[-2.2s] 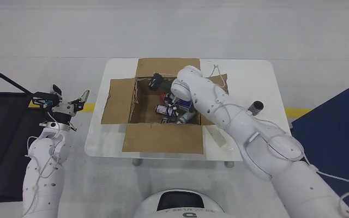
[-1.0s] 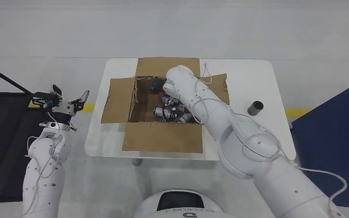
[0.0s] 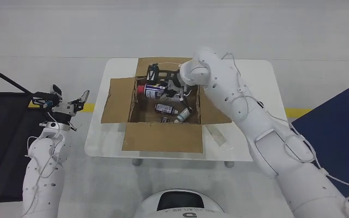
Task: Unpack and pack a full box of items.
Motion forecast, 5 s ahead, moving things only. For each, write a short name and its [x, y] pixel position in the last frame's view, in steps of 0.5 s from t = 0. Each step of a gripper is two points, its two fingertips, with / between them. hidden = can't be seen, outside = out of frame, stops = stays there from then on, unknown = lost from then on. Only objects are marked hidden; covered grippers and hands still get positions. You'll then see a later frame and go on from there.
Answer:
large blue spray can with red cap: [159, 92] [194, 78] [225, 70] [249, 71] [272, 73] [279, 80] [254, 77] [241, 86] [239, 90] stops
robot's right gripper: [161, 98]/[164, 83] [182, 93]/[190, 76] [220, 79]/[232, 66] [235, 69]/[247, 60] [271, 75]/[278, 75] [285, 80]/[293, 83] [248, 78]/[258, 78] [237, 84]/[248, 85] [237, 88]/[248, 89] [236, 90]/[247, 91] [232, 89]/[254, 91]

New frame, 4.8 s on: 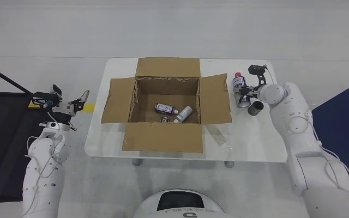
small blue spray can with white cap: [166, 109] [166, 109] [166, 109] [166, 109] [166, 109] [166, 109] [166, 109] [166, 109] [165, 106] [160, 89] [167, 70]
robot's right gripper: [233, 89]/[251, 91] [231, 88]/[254, 90] [235, 81]/[258, 85] [239, 68]/[261, 71] [227, 74]/[248, 68] [195, 88]/[209, 67] [161, 114]/[172, 89] [158, 115]/[166, 98] [161, 112]/[166, 102] [153, 96]/[156, 90] [163, 67]/[168, 61]

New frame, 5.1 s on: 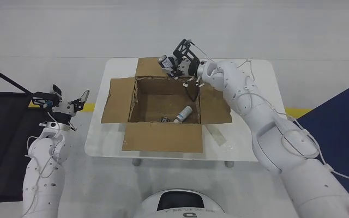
small blue spray can with white cap: [168, 66] [168, 66] [195, 55] [226, 44] [252, 36] [276, 30] [288, 30] [300, 29] [295, 45] [271, 74] [264, 85]
robot's right gripper: [163, 67]/[168, 61] [163, 67]/[168, 61] [181, 56]/[185, 52] [230, 41]/[230, 40] [230, 41]/[230, 40] [285, 21]/[282, 22] [310, 21]/[306, 24] [310, 21]/[306, 24] [284, 36]/[284, 39] [268, 72]/[273, 74] [261, 82]/[267, 84]

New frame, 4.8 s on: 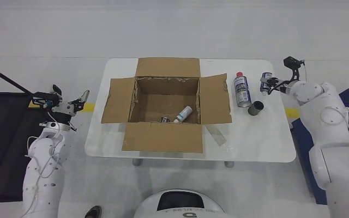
small blue spray can with white cap: [266, 83] [261, 88] [260, 90] [258, 92] [256, 92] [258, 92] [260, 92] [261, 92] hidden hidden hidden
robot's right gripper: [263, 79]/[269, 81] [258, 84]/[264, 86] [258, 86]/[264, 88] [255, 87]/[266, 90] [253, 85]/[268, 90] [260, 69]/[278, 80] [267, 60]/[283, 71] [265, 58]/[281, 69] [229, 60]/[243, 54] [207, 81]/[214, 57] [184, 112]/[182, 85]

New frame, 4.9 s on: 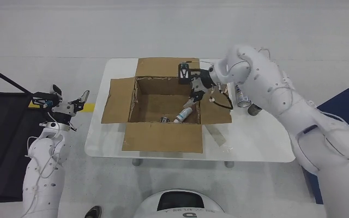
white spray bottle: [183, 114] [183, 114] [183, 114] [183, 114] [183, 115] [181, 117] [178, 114] [164, 106] [157, 94] [186, 89] [213, 97]
robot's right gripper: [184, 108]/[183, 80] [182, 111]/[181, 96] [183, 114]/[182, 98] [186, 119]/[183, 96] [185, 122]/[180, 96] [185, 123]/[181, 105] [183, 114]/[183, 108] [173, 109]/[172, 104] [158, 98]/[157, 91] [181, 91]/[182, 84] [211, 100]/[212, 94]

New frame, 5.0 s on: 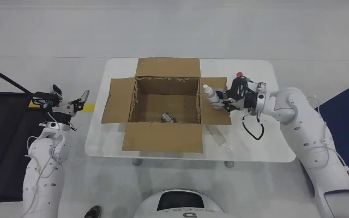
white spray bottle: [213, 97] [199, 95] [202, 93] [216, 96] [227, 102] [231, 108] [234, 113] [235, 115] stops
small dark metal can: [168, 118] [163, 118] [159, 118] [156, 118] stops
open cardboard box: [166, 102] [159, 102] [155, 102] stops
robot's right gripper: [211, 100]/[212, 94] [201, 99]/[203, 94] [196, 95]/[198, 90] [220, 101]/[222, 97] [222, 101]/[225, 98] [236, 117]/[239, 115] [236, 120]/[241, 116] [234, 120]/[245, 113] [233, 118]/[248, 99] [233, 122]/[244, 100] [227, 103]/[240, 83]

